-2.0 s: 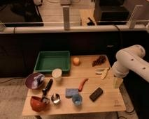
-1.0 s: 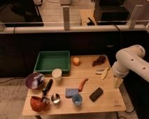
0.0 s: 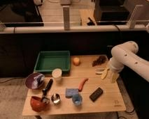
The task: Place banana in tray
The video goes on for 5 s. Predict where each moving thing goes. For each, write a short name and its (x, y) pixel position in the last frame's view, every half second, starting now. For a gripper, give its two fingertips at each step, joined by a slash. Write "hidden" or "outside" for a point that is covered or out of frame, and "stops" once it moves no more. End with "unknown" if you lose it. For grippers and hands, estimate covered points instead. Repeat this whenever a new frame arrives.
robot's right gripper: (111, 81)/(106, 65) (109, 78)/(104, 63) (108, 76)/(102, 61) (107, 74)/(101, 60) (106, 71)/(100, 58) (107, 70)/(101, 57) (109, 70)/(102, 57) (110, 70)/(103, 57) (111, 70)/(104, 57) (111, 70)/(105, 58) (112, 71)/(106, 59)

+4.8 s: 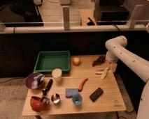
robot's right gripper: (112, 71)/(105, 58) (112, 72)/(105, 59) (111, 73)/(105, 61) (111, 74)/(105, 62) (110, 76)/(104, 64) (109, 77)/(104, 65) (108, 78)/(103, 66) (106, 78)/(102, 67) (104, 74)/(101, 68) (103, 71)/(101, 68) (97, 71)/(95, 66)

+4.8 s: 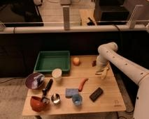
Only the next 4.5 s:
peeled yellow banana: (103, 73) (103, 73) (103, 72) (103, 72) (102, 72) (101, 70) (100, 68) (97, 65) (92, 63) (89, 62)
robot's right gripper: (98, 70)/(97, 67) (99, 73)/(95, 64) (105, 74)/(100, 62) (104, 74)/(98, 64) (102, 72)/(100, 68) (101, 70)/(100, 69) (100, 68)/(100, 67) (97, 66)/(97, 65) (92, 64)/(92, 64) (88, 62)/(87, 61)

